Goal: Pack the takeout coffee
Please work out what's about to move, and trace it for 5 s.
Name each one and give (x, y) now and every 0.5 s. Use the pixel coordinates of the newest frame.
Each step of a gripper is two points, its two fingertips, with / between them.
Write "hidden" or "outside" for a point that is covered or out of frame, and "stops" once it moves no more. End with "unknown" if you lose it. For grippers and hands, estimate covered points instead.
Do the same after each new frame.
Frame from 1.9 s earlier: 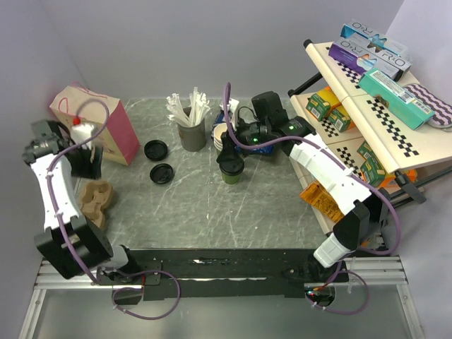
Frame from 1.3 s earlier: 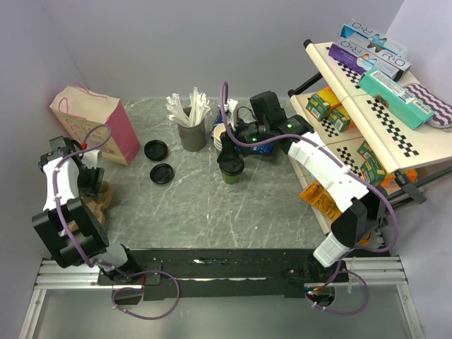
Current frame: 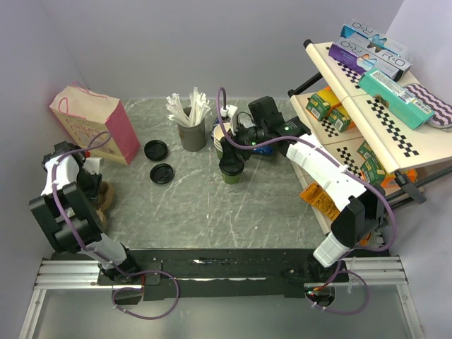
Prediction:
brown cardboard cup carrier: (93, 210) (105, 210) (118, 210) (127, 209) (126, 208) (131, 208) stops
robot's left gripper: (88, 208)/(96, 208) (80, 199)/(88, 200) (122, 195)/(129, 197) (126, 207)/(133, 208) (121, 205)/(129, 206) (120, 183)/(134, 184) (82, 90)/(109, 98) (64, 86)/(90, 86) (62, 87)/(85, 80) (67, 89)/(91, 85) (52, 85)/(75, 107)
robot's right gripper: (220, 165)/(227, 152) (220, 167)/(226, 155) (219, 168)/(226, 157) (220, 169)/(227, 157) (217, 163)/(224, 151) (213, 156)/(220, 144) (210, 149)/(217, 137) stops

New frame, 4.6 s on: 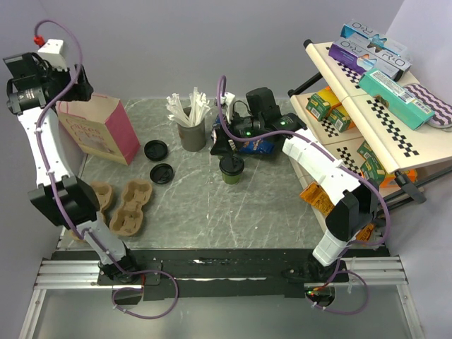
robot's left gripper: (66, 86)/(91, 88) (52, 85)/(74, 107) (68, 73)/(87, 94) (36, 40)/(64, 62) (43, 53)/(62, 80) (60, 70)/(70, 95) (60, 62)/(66, 73) (41, 44)/(56, 62) (44, 60)/(53, 86) (65, 65)/(70, 80) (69, 82)/(69, 82)
robot's right gripper: (211, 152)/(218, 140) (211, 152)/(218, 140) (212, 156)/(220, 144) (213, 157)/(221, 145) stops

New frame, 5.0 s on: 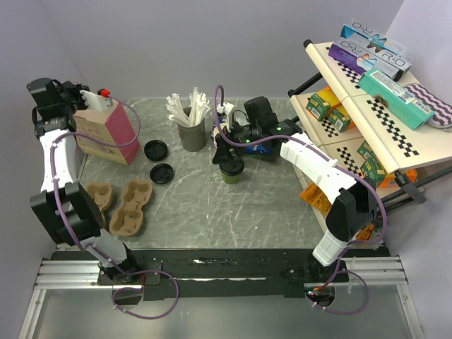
pink and tan paper bag: (96, 125) (96, 125) (96, 125) (96, 125) (101, 119) (98, 106) (112, 122) (172, 178) (190, 196) (198, 204) (206, 213)
robot's left gripper: (69, 82)/(69, 82) (43, 63)/(45, 65) (46, 63)/(55, 82) (61, 71)/(64, 90) (85, 80)/(85, 82) (65, 70)/(65, 70) (78, 92)/(78, 92) (137, 147)/(137, 147) (165, 164)/(165, 164) (197, 172)/(197, 172) (201, 149)/(202, 166)
robot's right gripper: (213, 161)/(221, 149) (213, 161)/(221, 149) (212, 161)/(219, 150) (209, 160)/(217, 148) (209, 159)/(216, 147) (210, 159)/(217, 147) (212, 158)/(220, 146) (216, 158)/(224, 146) (220, 158)/(229, 145) (226, 154)/(235, 142) (225, 153)/(234, 141)

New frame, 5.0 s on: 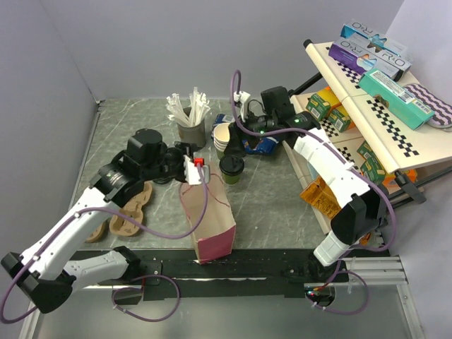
pink and tan paper bag: (206, 213) (203, 212) (203, 212) (203, 213) (204, 213) (210, 203) (215, 194) (215, 194) (215, 194) (216, 195) (223, 199)
robot's left gripper: (202, 148)/(203, 166) (198, 123)/(206, 146) (197, 140)/(196, 157) (209, 167)/(205, 178) (204, 169)/(204, 169) (199, 159)/(199, 159) (201, 160)/(201, 160) (201, 161)/(201, 161) (200, 160)/(200, 160) (200, 160)/(200, 160) (194, 152)/(200, 162)
robot's right gripper: (225, 152)/(234, 140) (235, 156)/(245, 143) (233, 184)/(238, 169) (235, 185)/(242, 169) (234, 178)/(242, 158) (226, 168)/(233, 151) (225, 182)/(231, 162) (242, 164)/(249, 142) (240, 185)/(245, 162) (239, 179)/(242, 169) (250, 191)/(250, 191)

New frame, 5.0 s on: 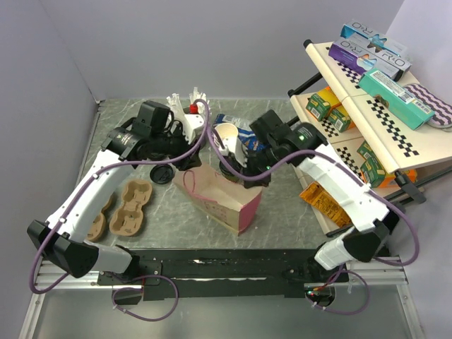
pink and tan paper bag: (219, 198) (249, 199) (262, 197) (255, 193) (223, 188) (197, 184) (199, 183) stops
robot's left gripper: (195, 154)/(201, 164) (191, 137)/(199, 149) (188, 138)/(197, 150) (179, 136)/(190, 147) (157, 125)/(172, 136) (131, 126)/(149, 133) (127, 137)/(144, 146) (128, 188)/(138, 196) (128, 195)/(139, 199) (126, 198)/(137, 201) (127, 201)/(138, 203)
robot's right gripper: (245, 186)/(245, 186) (281, 184)/(281, 184) (290, 180)/(290, 180) (285, 178)/(285, 178) (239, 182)/(239, 182) (223, 166)/(223, 166) stops

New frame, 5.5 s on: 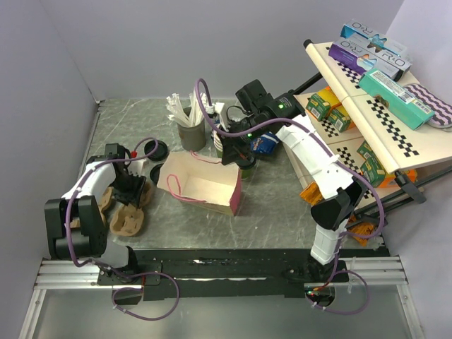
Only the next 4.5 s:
brown cardboard cup carrier: (132, 208) (132, 208) (133, 208) (133, 208) (133, 208) (132, 208) (128, 205) (123, 186) (137, 138) (165, 141)
robot's left gripper: (128, 204)/(138, 207) (128, 205)/(138, 207) (124, 197)/(136, 200) (126, 203)/(137, 205) (126, 204)/(137, 206) (127, 204)/(137, 207) (129, 206)/(135, 207) (119, 185)/(126, 188) (127, 124)/(135, 131) (161, 144)/(165, 154)

